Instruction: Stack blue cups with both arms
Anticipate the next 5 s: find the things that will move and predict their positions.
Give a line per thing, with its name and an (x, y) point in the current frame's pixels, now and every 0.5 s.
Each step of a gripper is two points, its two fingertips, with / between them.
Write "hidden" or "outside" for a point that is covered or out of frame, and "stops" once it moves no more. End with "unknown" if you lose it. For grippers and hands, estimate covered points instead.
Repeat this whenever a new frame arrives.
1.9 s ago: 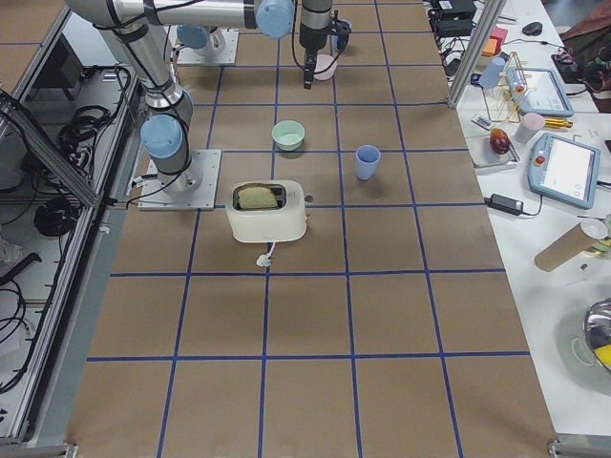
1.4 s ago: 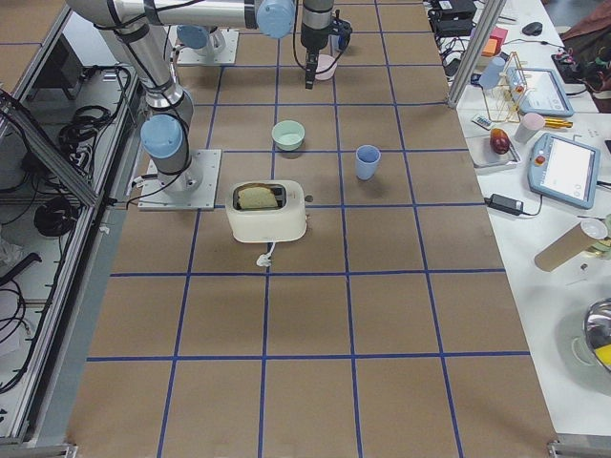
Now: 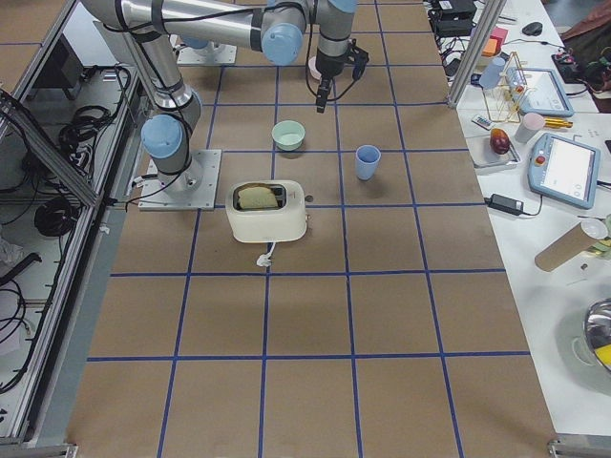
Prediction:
blue cup: (368, 162) (368, 162) (368, 162) (368, 162) (368, 162) (368, 161) (368, 160) (368, 155) (368, 145) (368, 134) (360, 118)
blue cup: hidden hidden (340, 35) (344, 33) (346, 37) (341, 52) (336, 67) (332, 79) (328, 85) (325, 92) (324, 94)
right gripper: (320, 113)/(321, 104) (344, 134)/(344, 124) (368, 155)/(367, 145) (373, 170)/(371, 158) (372, 177)/(370, 163) (371, 174)/(370, 161) (370, 170)/(369, 159) (370, 164)/(369, 153) (370, 152)/(369, 142) (370, 140)/(369, 131) (362, 123)/(361, 114)
left gripper: outside outside (338, 41)/(338, 33) (343, 35)/(343, 29) (346, 37)/(346, 31) (343, 52)/(343, 46) (339, 68)/(339, 61) (336, 79)/(336, 72) (332, 83)/(332, 75) (329, 87)/(329, 79) outside

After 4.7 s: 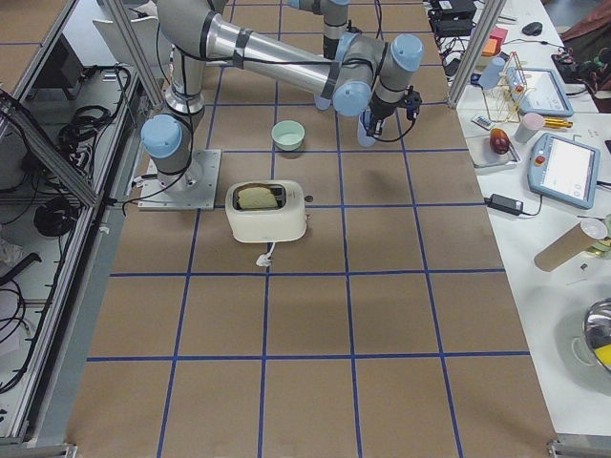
blue cup: (368, 130) (355, 109) (342, 89) (329, 69) (328, 70) (326, 73) (325, 76) (325, 79) stops
right gripper: (370, 135)/(369, 126) (357, 114)/(356, 105) (343, 93)/(342, 85) (329, 72)/(329, 64) (328, 73)/(328, 65) (326, 75)/(326, 68) (326, 77)/(326, 71) (335, 78)/(335, 71) (344, 79)/(344, 71) (345, 80)/(345, 72) (334, 83)/(334, 74)

